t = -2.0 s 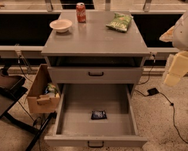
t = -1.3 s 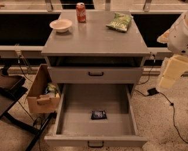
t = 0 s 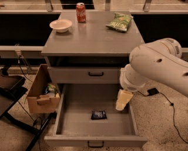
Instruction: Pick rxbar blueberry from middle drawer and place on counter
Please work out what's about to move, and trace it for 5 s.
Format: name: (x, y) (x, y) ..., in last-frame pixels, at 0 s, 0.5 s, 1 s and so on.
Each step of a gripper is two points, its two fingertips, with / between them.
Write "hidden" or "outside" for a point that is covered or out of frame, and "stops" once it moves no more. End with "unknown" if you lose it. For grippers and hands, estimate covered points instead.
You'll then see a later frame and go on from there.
robot gripper: (118, 109)/(121, 70) (115, 111)/(119, 72) (110, 113)/(114, 79) (107, 114)/(110, 82) (105, 115)/(108, 85) (100, 121)/(102, 92) (95, 126)/(95, 101) (94, 127)/(92, 102) (94, 128)/(91, 104) (94, 126)/(91, 108) (92, 121)/(92, 115)

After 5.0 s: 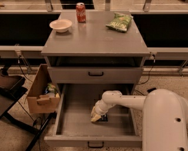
blue rxbar snack bar: (100, 117) (100, 116) (101, 116) (101, 113) (107, 114) (114, 117) (115, 118) stops
robot gripper: (92, 121)/(92, 115) (92, 117)/(92, 114) (93, 114)/(93, 112) (96, 109)/(96, 106) (103, 99)/(103, 96) (110, 90)/(109, 88) (114, 87)/(113, 84) (113, 92)/(111, 86) (112, 104)/(107, 89) (111, 116)/(102, 92) (111, 120)/(100, 95)

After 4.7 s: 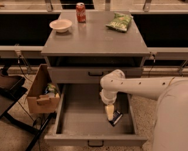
robot gripper: (110, 120)/(100, 93) (111, 121)/(99, 96) (112, 122)/(99, 98) (119, 121)/(102, 98) (125, 121)/(107, 99) (125, 123)/(106, 102) (124, 125)/(106, 104) (123, 127)/(106, 109) (121, 127)/(107, 111) stops

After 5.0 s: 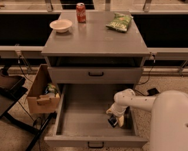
robot gripper: (121, 127)/(107, 112) (121, 127)/(107, 113) (121, 127)/(107, 113) (124, 130)/(105, 111) (123, 129)/(105, 109) (122, 128)/(106, 112) (121, 127)/(109, 114) (120, 126)/(111, 117) (120, 126)/(111, 117) (120, 126)/(112, 117) (119, 124)/(112, 116)

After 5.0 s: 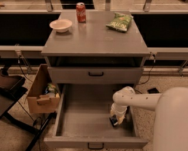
blue rxbar snack bar: (117, 119) (115, 118) (120, 109) (128, 92) (137, 66) (127, 54) (125, 48) (124, 47) (116, 42) (112, 37) (109, 38)
robot gripper: (119, 124)/(112, 116) (118, 123)/(112, 115) (122, 115)/(116, 107) (129, 99)/(123, 89) (137, 74)/(129, 62) (128, 61)/(120, 50) (126, 54)/(118, 43) (125, 52)/(118, 41) (117, 48)/(109, 37) (113, 43)/(105, 33) (114, 43)/(102, 29)

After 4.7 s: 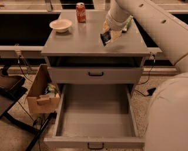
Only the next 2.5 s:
blue rxbar snack bar: (110, 36) (109, 40) (108, 43) (107, 46) stops
robot gripper: (112, 42)/(104, 32) (115, 44)/(101, 27) (118, 47)/(98, 23) (121, 48)/(97, 19) (129, 44)/(107, 14) (137, 40)/(117, 9)

